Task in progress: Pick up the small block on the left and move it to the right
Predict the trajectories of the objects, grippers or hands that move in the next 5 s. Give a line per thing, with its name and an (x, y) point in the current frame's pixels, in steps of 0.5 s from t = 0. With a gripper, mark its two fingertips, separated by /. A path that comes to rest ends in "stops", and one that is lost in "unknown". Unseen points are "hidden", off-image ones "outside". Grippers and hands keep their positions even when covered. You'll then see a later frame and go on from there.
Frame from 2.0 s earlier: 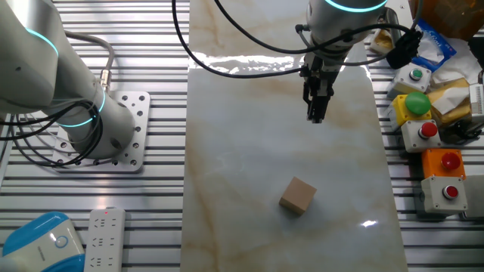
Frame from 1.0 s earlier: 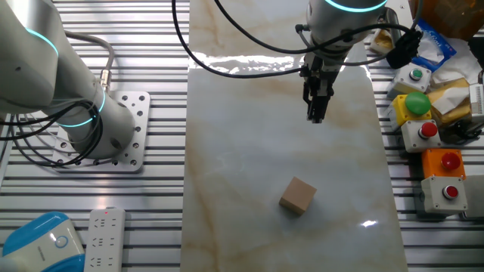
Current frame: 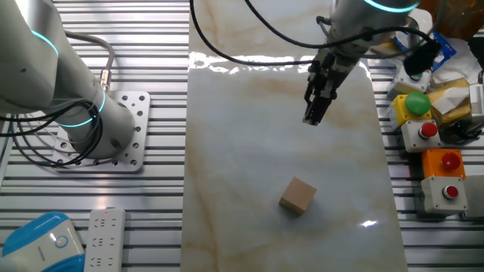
gripper: (312, 81)/(308, 119) (307, 87)/(306, 127) (294, 91)/(308, 131) (286, 95)/(312, 131) (289, 111)/(313, 140) (293, 117)/(312, 149) (301, 118)/(307, 153) (303, 119)/(303, 154) (302, 131)/(303, 165) (308, 177)/(305, 212) (315, 203)/(308, 247)

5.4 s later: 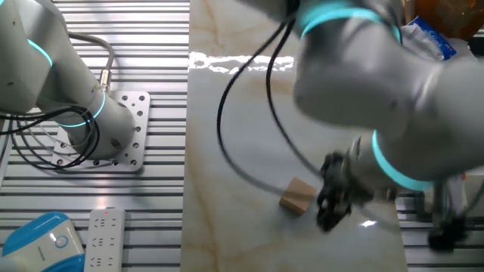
small wooden block: (298, 196) (298, 196) (298, 196) (298, 196) (298, 196) (298, 196) (298, 195) (299, 192) (302, 175) (304, 155) (305, 120)
gripper: (327, 169)/(320, 215) (339, 168)/(332, 211) (332, 172)/(324, 216) (319, 175)/(311, 217) (316, 175)/(308, 216) (313, 174)/(305, 215) (305, 176)/(297, 213) (304, 180)/(298, 209) (305, 178)/(301, 203) (311, 141)/(308, 165) (311, 98)/(310, 121)

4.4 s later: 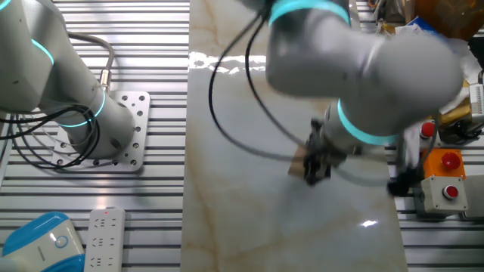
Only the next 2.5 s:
small wooden block: (304, 162) (304, 127) (305, 92) (306, 57) (306, 67) (305, 72)
gripper: (310, 151)/(307, 175) (312, 108)/(310, 131) (306, 71)/(307, 93) (308, 46)/(311, 66) (309, 53)/(312, 72) (311, 49)/(316, 78)

